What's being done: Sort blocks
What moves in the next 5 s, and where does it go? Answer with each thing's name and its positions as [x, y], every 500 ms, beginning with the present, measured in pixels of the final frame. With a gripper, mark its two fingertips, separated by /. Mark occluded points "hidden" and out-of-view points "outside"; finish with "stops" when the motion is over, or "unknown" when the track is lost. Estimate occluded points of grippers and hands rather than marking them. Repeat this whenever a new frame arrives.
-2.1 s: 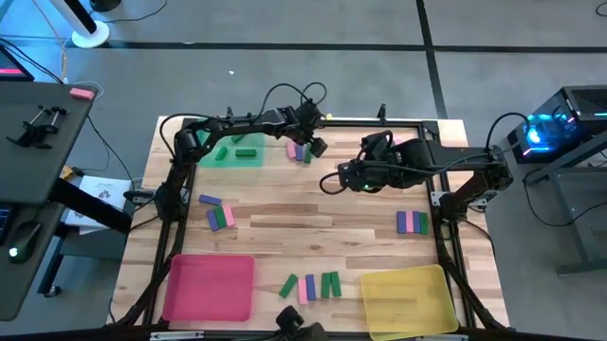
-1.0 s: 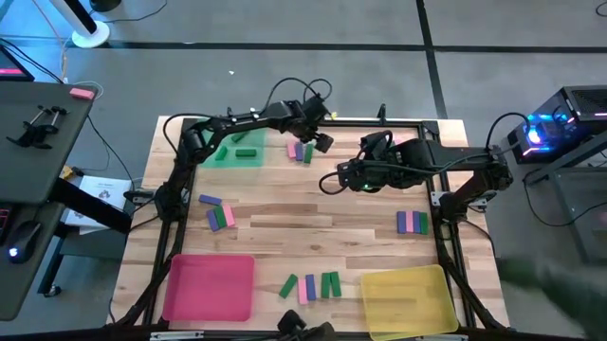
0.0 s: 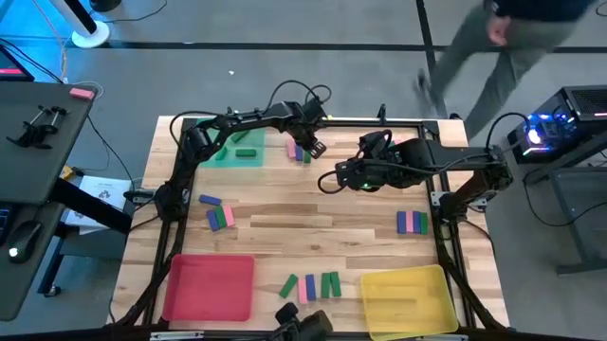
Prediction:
robot's left gripper: [311, 147]/[311, 147] [308, 151]/[308, 151] [302, 159]/[302, 159] [293, 146]/[293, 146] [253, 123]/[253, 123] [226, 132]/[226, 132] [227, 137]/[227, 137] stops
robot's right gripper: [348, 163]/[360, 161] [347, 162]/[358, 160] [344, 163]/[356, 160] [342, 153]/[353, 150] [304, 134]/[305, 134] [303, 150]/[303, 150] [311, 152]/[311, 152] [310, 164]/[310, 164] [328, 194]/[328, 194] [334, 208]/[334, 208] [337, 205]/[339, 205]

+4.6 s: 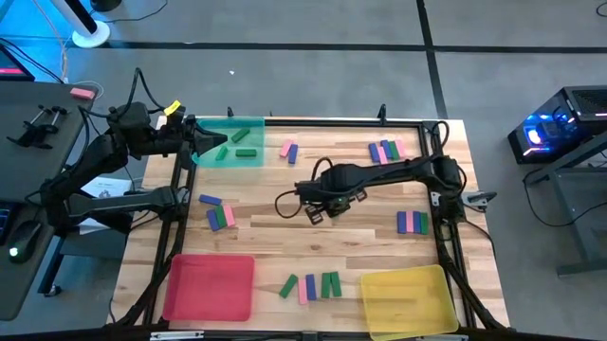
green block: hidden [334, 207] [334, 207] [334, 207] [336, 206] hidden [338, 183] [329, 197] [327, 208] [324, 215] [322, 221]
robot's left gripper: [227, 138]/[227, 138] [228, 138]/[228, 138] [229, 138]/[229, 138] [230, 138]/[230, 138] [230, 138]/[230, 138] [234, 130]/[234, 130] [285, 158]/[285, 161] [320, 173]/[315, 191] [325, 193]/[315, 209] [323, 203]/[312, 217] [323, 212]/[312, 225]
robot's right gripper: [335, 212]/[335, 212] [333, 204]/[338, 204] [324, 207]/[339, 205] [328, 206]/[344, 204] [334, 210]/[342, 209] [343, 205]/[346, 205] [339, 188]/[340, 186] [331, 203]/[331, 201] [329, 214]/[330, 212] [324, 220]/[324, 218] [324, 225]/[324, 223]

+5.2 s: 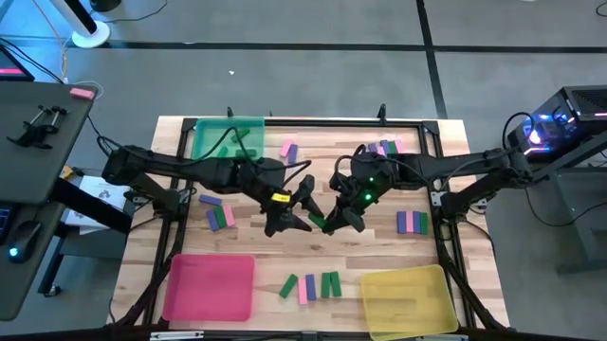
green block: [321, 224] [320, 223] [313, 215] [293, 192] [268, 170] [243, 147] [238, 143] stops
robot's left gripper: [323, 218]/[312, 229] [322, 223]/[321, 225] [321, 223]/[319, 224] [274, 169]/[273, 171] [233, 153]/[234, 154] [227, 138]/[234, 142] [248, 132]/[256, 136] [274, 173]/[277, 183] [253, 189]/[253, 202] [252, 202]/[247, 216] [256, 200]/[252, 214]
robot's right gripper: [324, 227]/[324, 226] [323, 227]/[323, 226] [323, 230]/[323, 225] [336, 203]/[333, 196] [356, 164]/[358, 154] [375, 165]/[379, 154] [375, 175]/[377, 160] [366, 205]/[363, 191] [323, 229]/[325, 218] [319, 281]/[329, 278] [325, 283]/[341, 278]

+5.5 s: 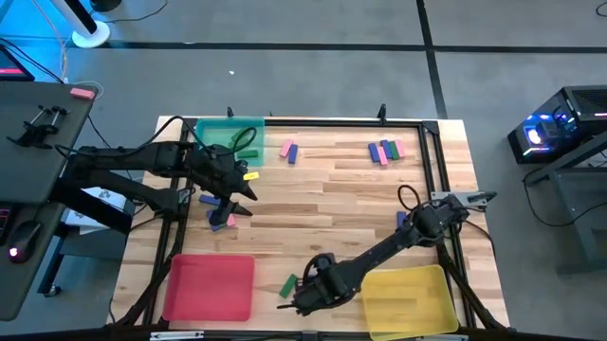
green block: hidden hidden hidden hidden hidden hidden [289, 248] [270, 253] [273, 254] [263, 233] [248, 200]
robot's left gripper: [256, 200]/[251, 214] [256, 200]/[252, 214] [256, 200]/[252, 214] [260, 199]/[255, 213] [260, 199]/[255, 213] [255, 193]/[249, 208] [269, 203]/[259, 217] [282, 244]/[271, 251] [279, 251]/[272, 256] [276, 256]/[274, 257] [251, 209]/[250, 211]
robot's right gripper: [316, 287]/[332, 286] [318, 283]/[327, 284] [318, 286]/[331, 287] [321, 288]/[334, 289] [322, 291]/[334, 292] [328, 280]/[331, 280] [292, 252]/[293, 250] [278, 260]/[278, 257] [279, 261]/[279, 259] [274, 264]/[277, 255] [296, 248]/[302, 233]

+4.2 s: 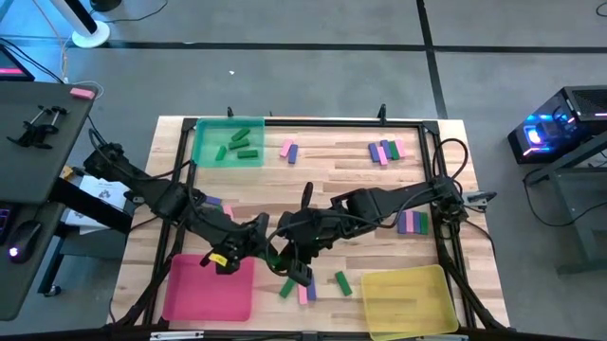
green block: [272, 253] [257, 220] [245, 193] hidden [226, 149] hidden hidden [222, 152] stops
robot's left gripper: [276, 256]/[274, 257] [272, 252]/[270, 253] [234, 169]/[234, 171] [227, 137]/[228, 138] [224, 136]/[230, 143] [248, 140]/[253, 147] [258, 207]/[253, 222] [258, 198]/[252, 215] [225, 172]/[219, 191] stops
robot's right gripper: [278, 262]/[279, 259] [276, 261]/[280, 247] [307, 241]/[315, 225] [304, 232]/[315, 218] [303, 232]/[314, 219] [307, 250]/[315, 235] [315, 299]/[325, 284] [287, 299]/[302, 293] [281, 288]/[296, 292] stops

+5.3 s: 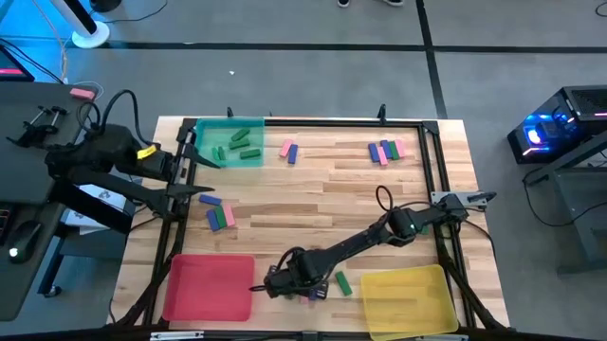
green block: hidden hidden [280, 224] [280, 238] [281, 237] [281, 241] [282, 246] [283, 249] hidden hidden [230, 141]
robot's left gripper: [221, 168]/[216, 188] [220, 167]/[216, 187] [244, 187]/[235, 204] [264, 195]/[257, 212] [281, 215]/[275, 230] [280, 232]/[272, 245] [284, 237]/[276, 249] [283, 245]/[281, 248] [276, 237]/[275, 238] [232, 146]/[233, 148] [225, 136]/[226, 137]
robot's right gripper: [291, 287]/[296, 289] [292, 287]/[294, 287] [279, 226]/[281, 225] [279, 252]/[280, 251] [283, 239]/[284, 238] [283, 241]/[284, 240] [284, 246]/[285, 245] [284, 247]/[284, 246] [284, 241]/[288, 235] [309, 225]/[313, 214] [313, 248]/[319, 235]

